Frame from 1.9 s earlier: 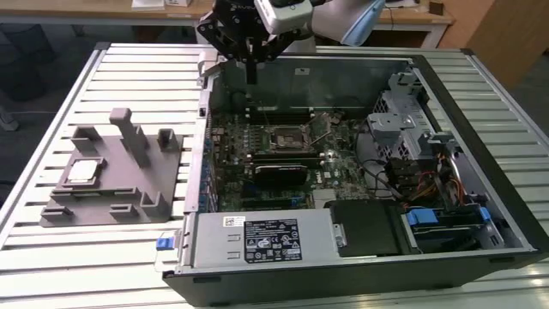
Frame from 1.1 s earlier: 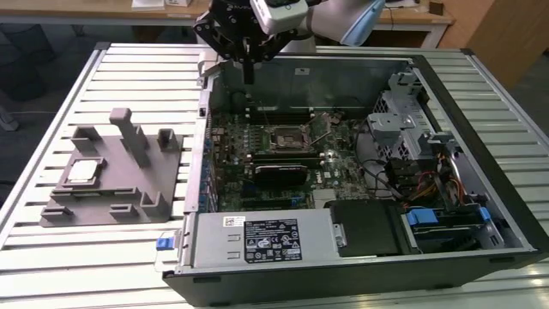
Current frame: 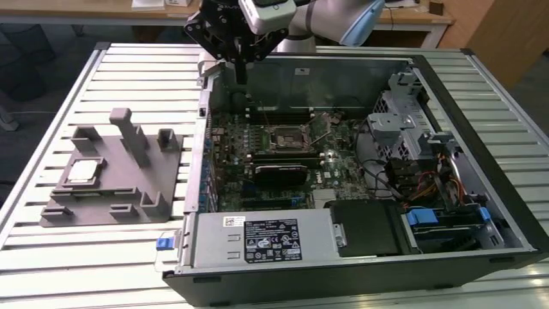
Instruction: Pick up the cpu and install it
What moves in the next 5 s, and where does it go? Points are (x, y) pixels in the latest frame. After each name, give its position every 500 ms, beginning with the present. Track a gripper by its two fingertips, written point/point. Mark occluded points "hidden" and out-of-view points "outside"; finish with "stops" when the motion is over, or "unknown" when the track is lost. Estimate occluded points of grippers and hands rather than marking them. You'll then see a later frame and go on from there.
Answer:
gripper: (243, 89)/(243, 89) (240, 89)/(239, 89) (237, 89)/(236, 89) (234, 89)/(233, 89) (231, 89)/(231, 89) (228, 89)/(228, 89) (226, 89)/(225, 89) (223, 89)/(222, 89) (220, 90)/(220, 90) (218, 90)/(217, 90) (215, 90)/(214, 90)

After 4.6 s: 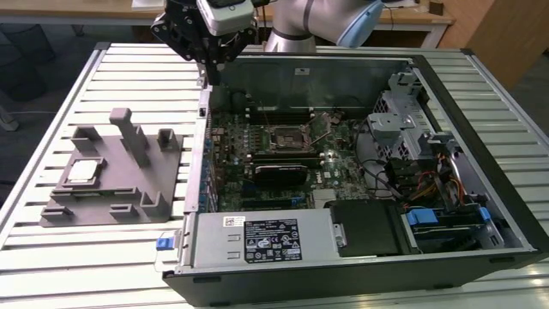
gripper: (217, 90)/(217, 90) (214, 90)/(214, 90) (212, 90)/(211, 90) (209, 90)/(208, 90) (206, 90)/(205, 90) (203, 90)/(202, 90) (199, 91)/(199, 91) (196, 91)/(196, 91) (193, 91)/(192, 91) (189, 91)/(189, 91) (185, 91)/(185, 91)

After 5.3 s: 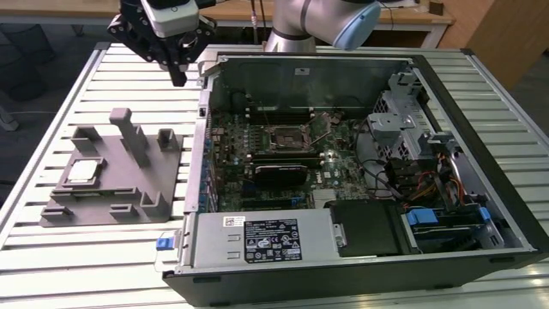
gripper: (183, 91)/(183, 91) (179, 91)/(179, 91) (176, 91)/(175, 91) (172, 91)/(172, 91) (168, 92)/(168, 92) (160, 92)/(160, 92) (149, 92)/(149, 92) (138, 92)/(138, 92) (130, 93)/(130, 93) (122, 93)/(121, 93) (113, 93)/(113, 93)

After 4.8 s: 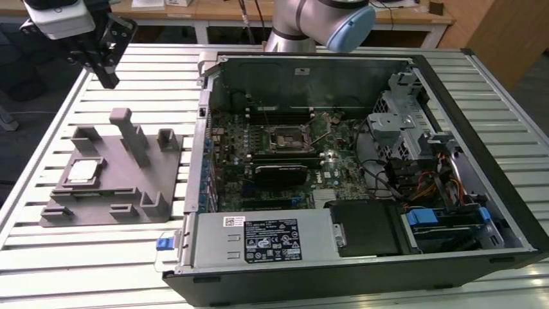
gripper: (116, 93)/(116, 93) (108, 94)/(107, 94) (99, 94)/(98, 94) (87, 94)/(87, 94) (73, 95)/(73, 95) (59, 95)/(58, 95) (46, 95)/(46, 95) (37, 96)/(36, 96) (32, 96)/(31, 96) stops

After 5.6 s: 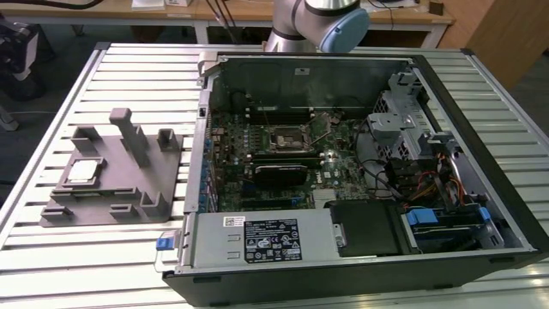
gripper: (36, 100)/(32, 100) (47, 105)/(26, 104) (53, 108)/(23, 108) (57, 111)/(23, 111) (58, 112)/(24, 113) (59, 114)/(25, 114) (60, 115)/(27, 115) (61, 117)/(28, 117) (62, 118)/(29, 118) stops

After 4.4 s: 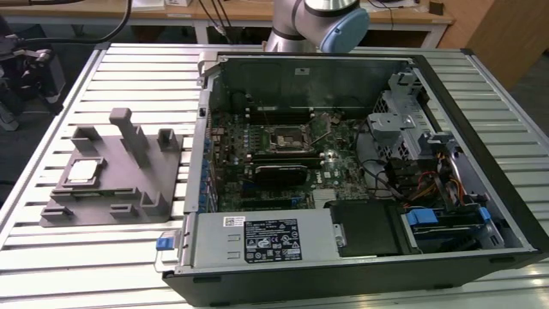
gripper: (63, 119)/(30, 119) (64, 121)/(31, 121) (65, 122)/(32, 122) (66, 123)/(34, 124) (67, 125)/(35, 125) (68, 126)/(36, 126) (69, 127)/(37, 128) (70, 129)/(38, 129) (71, 130)/(39, 130) stops

